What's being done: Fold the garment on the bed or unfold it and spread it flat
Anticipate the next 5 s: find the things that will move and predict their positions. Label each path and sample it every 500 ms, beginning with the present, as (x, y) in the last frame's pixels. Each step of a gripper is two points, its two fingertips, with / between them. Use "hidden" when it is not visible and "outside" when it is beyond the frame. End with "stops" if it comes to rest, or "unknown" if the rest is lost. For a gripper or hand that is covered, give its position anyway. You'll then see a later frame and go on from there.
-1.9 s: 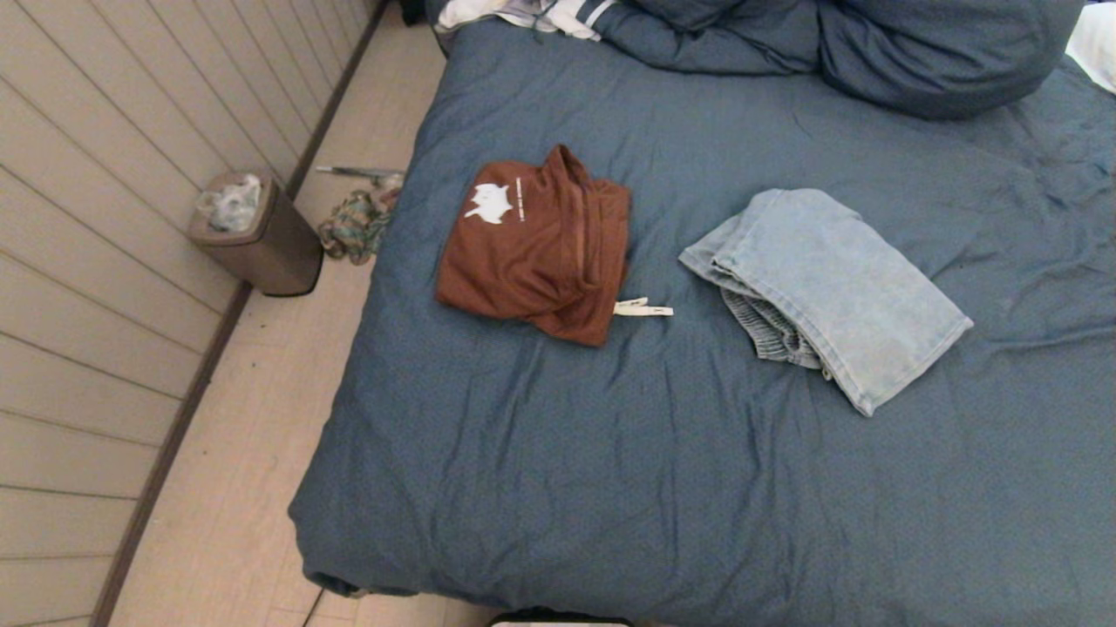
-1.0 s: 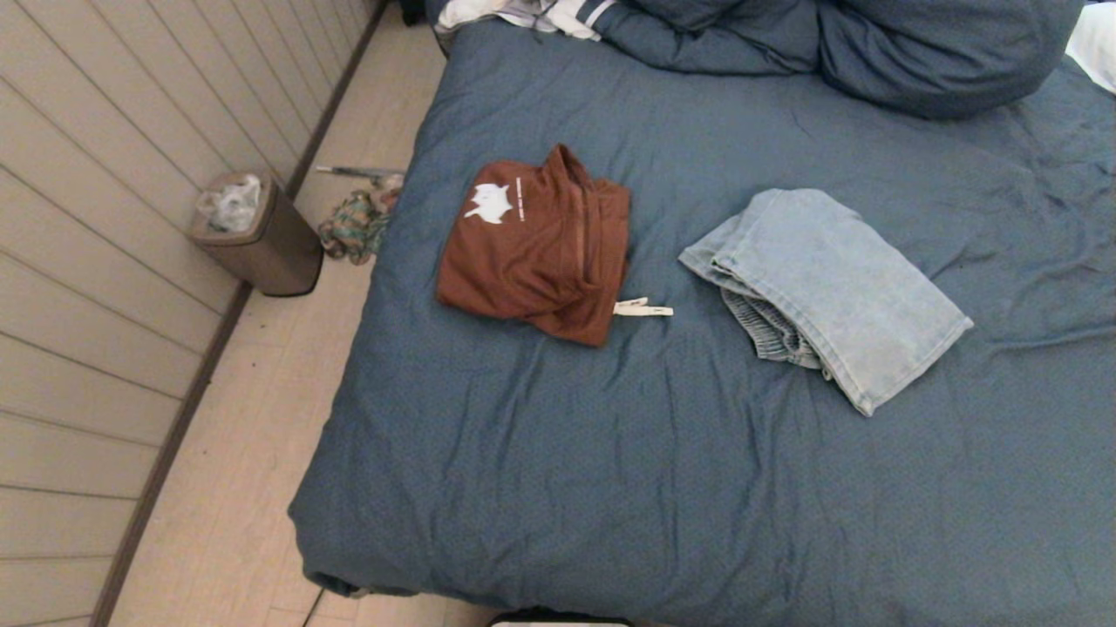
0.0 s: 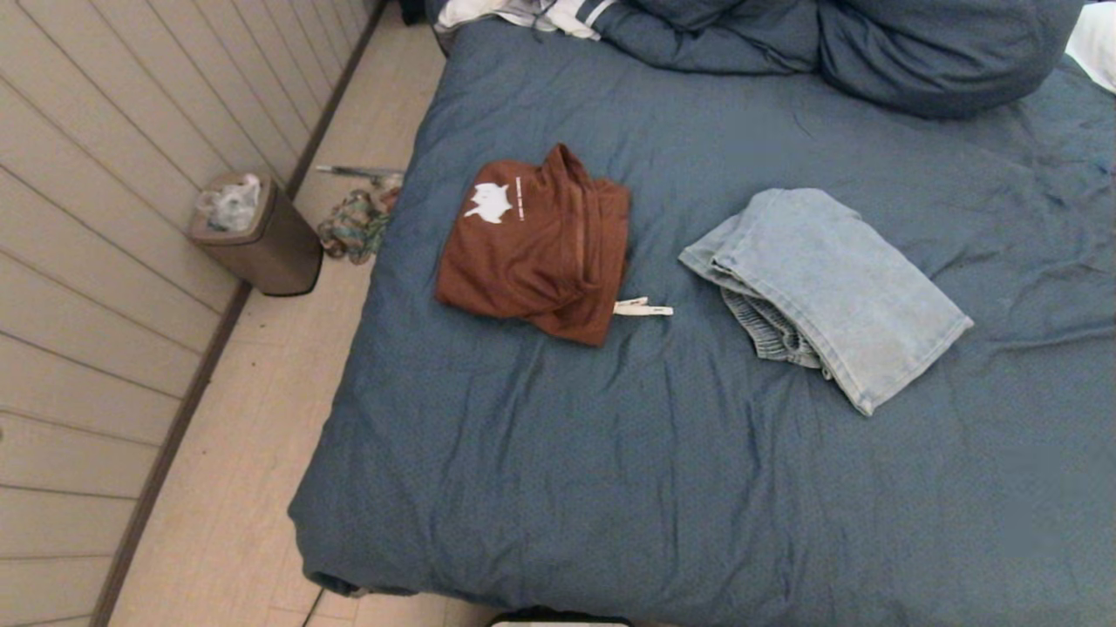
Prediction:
brown shorts with white drawstring: (537, 246) (537, 246) (537, 246) (537, 246) (537, 246) (541, 243) (544, 241) (566, 269) (600, 317) (647, 412) (652, 430)
robot's left gripper: outside (275, 304)/(277, 304) (361, 332)/(362, 332) (362, 351)/(363, 350) (363, 353)/(364, 353) (367, 359)/(368, 358) (378, 370)/(379, 369) (384, 375)/(385, 375) (395, 382)/(396, 382) (406, 395)/(407, 395) (408, 397)/(410, 397)
robot's right gripper: outside (848, 307)/(851, 308) (639, 342)/(655, 340) (578, 323)/(630, 319) (557, 307)/(621, 305) (563, 299)/(616, 298) (590, 288)/(596, 288) (602, 299)/(609, 299) (634, 406)/(641, 405) (690, 526)/(700, 524) (672, 542)/(730, 528)

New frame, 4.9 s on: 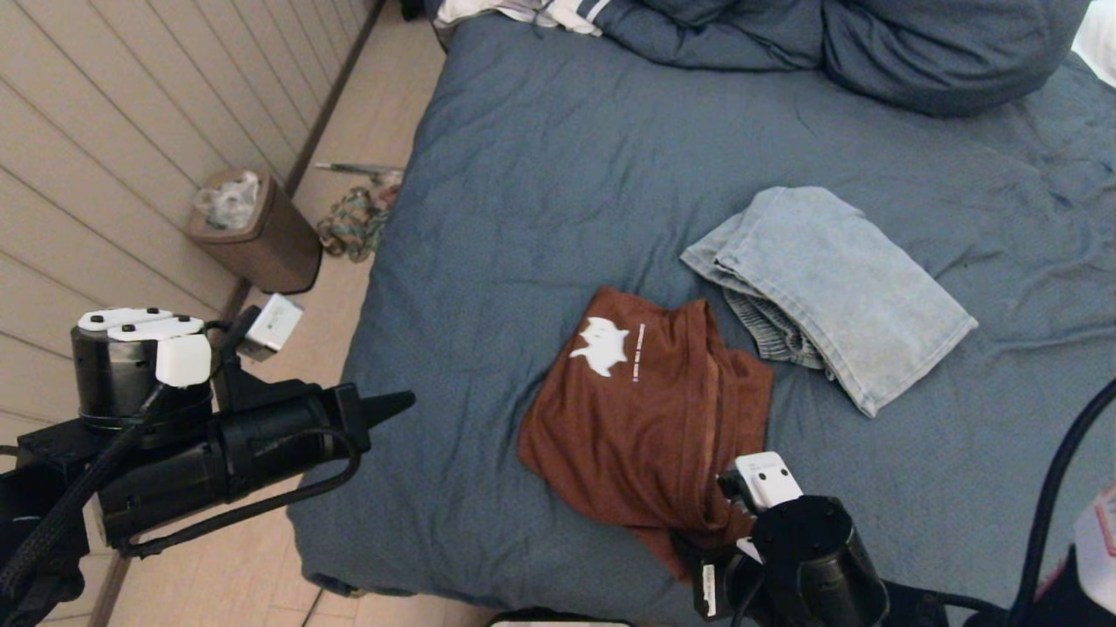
robot's left gripper: (408, 397)/(409, 396) (410, 400)/(411, 400) (413, 402)/(414, 402) (455, 415)/(456, 415) (576, 444)/(585, 445) (650, 491)/(720, 524) (655, 507)/(740, 554) (656, 495)/(746, 541) (653, 480)/(720, 511) (676, 484)/(678, 485) (612, 388)/(613, 388)
robot's right gripper: (674, 540)/(722, 529) (684, 571)/(758, 544) (746, 553)/(801, 525) (795, 393)/(798, 393) (815, 320)/(818, 321) (834, 307)/(837, 308) (847, 307)/(849, 307) (847, 309)/(850, 310) (845, 309)/(847, 310) (846, 307)/(848, 308) (842, 315)/(845, 316)

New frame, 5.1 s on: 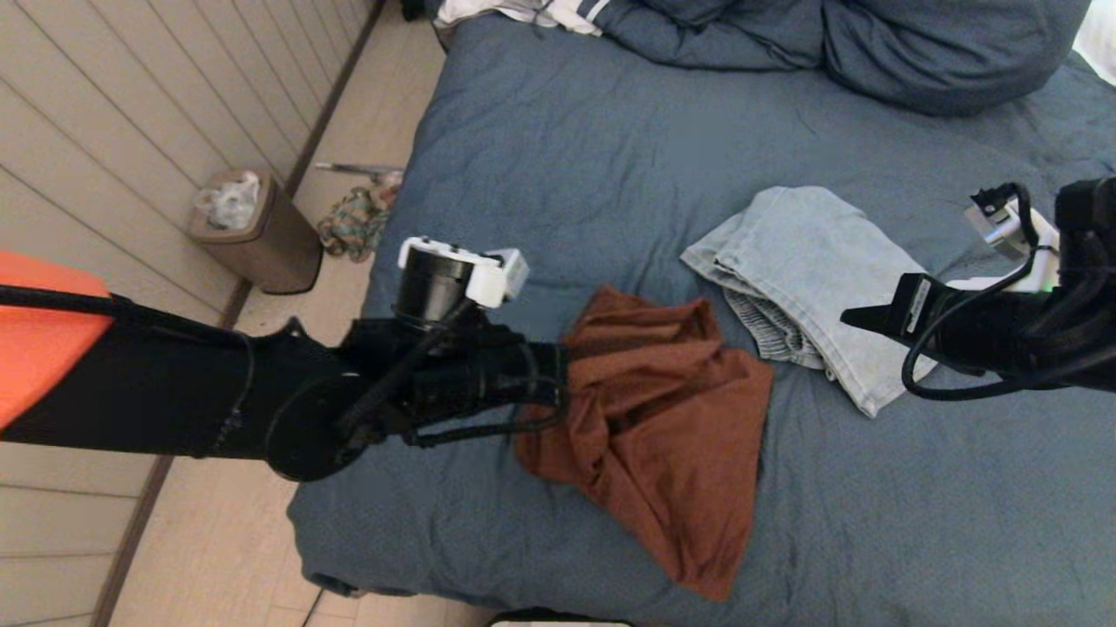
brown shorts with white drawstring: (650, 427) (624, 410) (601, 408) (585, 411) (572, 411) stops
robot's left gripper: (563, 361)/(564, 361) (444, 352)/(446, 352) (406, 403)/(407, 403) (359, 428)/(360, 428) (340, 430)/(341, 430) (310, 417)/(345, 409) (356, 414)/(392, 412) (532, 494)/(534, 495) (624, 560)/(651, 583) (626, 549)/(688, 599) (595, 493)/(662, 537)
robot's right gripper: (841, 318)/(843, 319) (839, 328)/(841, 329) (835, 328)/(837, 329) (828, 332)/(830, 333) (825, 336)/(827, 337) (825, 338)/(827, 338) (823, 345)/(825, 346) (812, 354)/(814, 355) (803, 355)/(806, 356) (798, 363)/(800, 363) (795, 365)/(797, 366)

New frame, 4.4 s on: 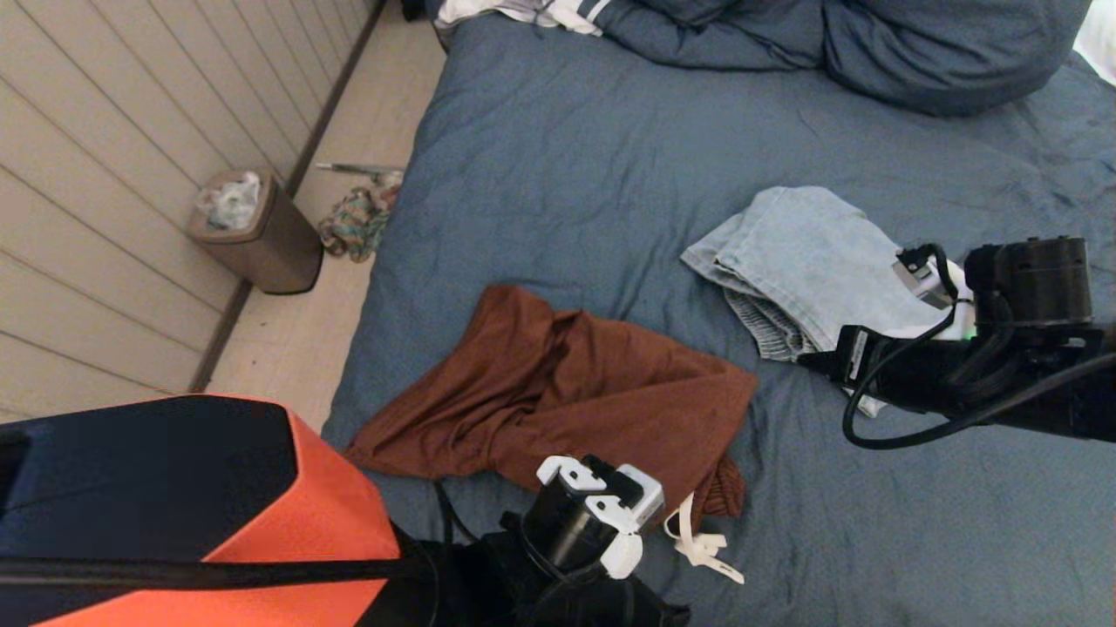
brown shorts with white drawstring: (570, 413) (570, 412) (569, 410) (568, 409) (568, 409) (568, 409) (568, 408) (562, 405) (554, 402) (547, 400) (543, 399)
robot's left gripper: (630, 560)/(688, 608) (601, 501)/(668, 545) (571, 461)/(640, 504) (564, 463)/(632, 511) (558, 438)/(624, 493) (568, 448)/(605, 480) (585, 442)/(587, 443) (558, 371)/(559, 371) (441, 322)/(443, 323) (371, 343)/(373, 343) (348, 387)/(349, 387)
robot's right gripper: (798, 362)/(801, 362) (795, 364)/(798, 365) (795, 365)/(797, 366) (795, 364)/(797, 365) (795, 363)/(797, 364) (795, 365)/(797, 366) (794, 368)/(797, 368) (794, 367)/(796, 368) (794, 370)/(796, 371) (780, 375)/(782, 376) (700, 343)/(702, 344)

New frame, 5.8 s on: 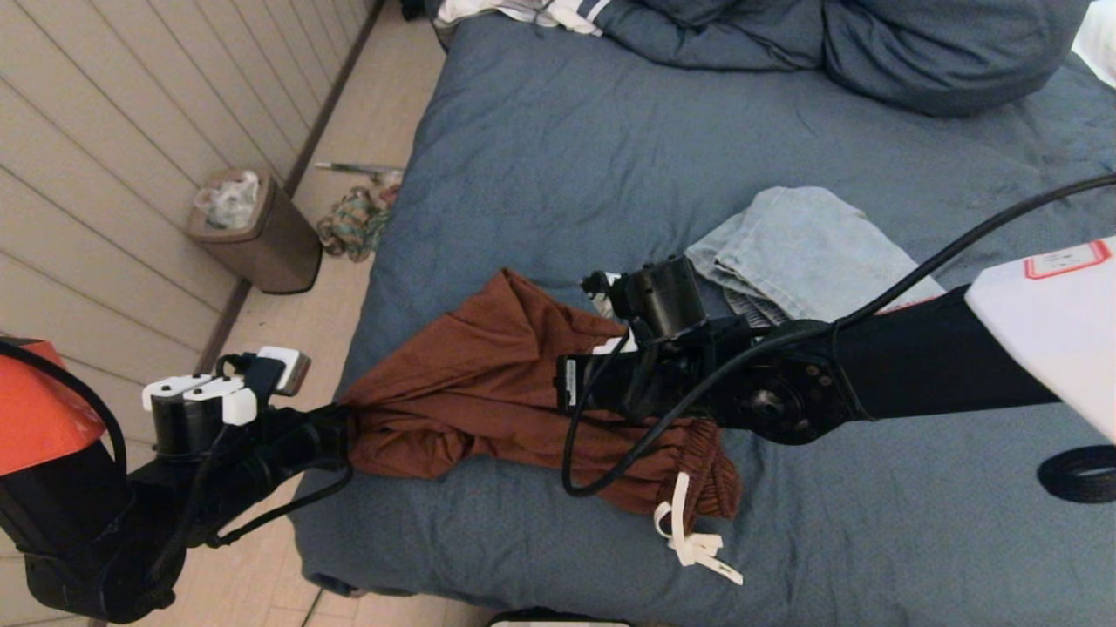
robot's left gripper: (340, 407)/(341, 407) (346, 411)/(347, 411) (365, 424)/(367, 425) (380, 447)/(381, 447) (361, 444)/(401, 456) (326, 410)/(390, 425) (311, 398)/(385, 414) (279, 355)/(365, 359) (266, 330)/(355, 326) (337, 334)/(420, 332) (447, 329)/(494, 332)
robot's right gripper: (553, 383)/(556, 383) (517, 358)/(519, 357) (489, 315)/(491, 315) (476, 286)/(479, 285) (476, 273)/(478, 273) (476, 274)/(478, 274) (478, 278)/(481, 277) (513, 260)/(515, 260) (537, 246)/(540, 246) (583, 221)/(586, 221) (646, 215)/(649, 215)

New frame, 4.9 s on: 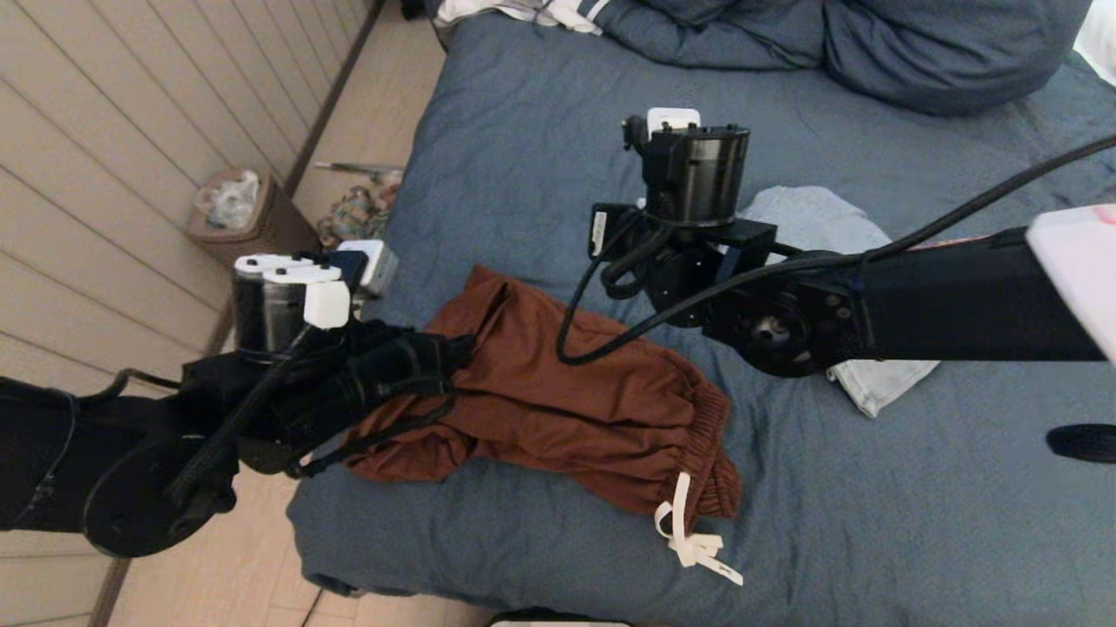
robot's left gripper: (411, 333)/(473, 337) (533, 328)/(534, 328) (538, 309)/(539, 309) (508, 307)/(509, 307) (431, 265)/(432, 265) (398, 257)/(400, 257) (446, 265)/(447, 265) (418, 263)/(457, 263) (408, 266)/(462, 265) (413, 266)/(455, 265) (432, 265)/(433, 265)
robot's right gripper: (624, 208)/(627, 208) (697, 238)/(700, 239) (724, 233)/(726, 234) (725, 231)/(727, 233) (725, 233)/(727, 234) (726, 237)/(729, 238) (750, 266)/(752, 267) (730, 257)/(733, 258) (723, 260)/(725, 261) stops

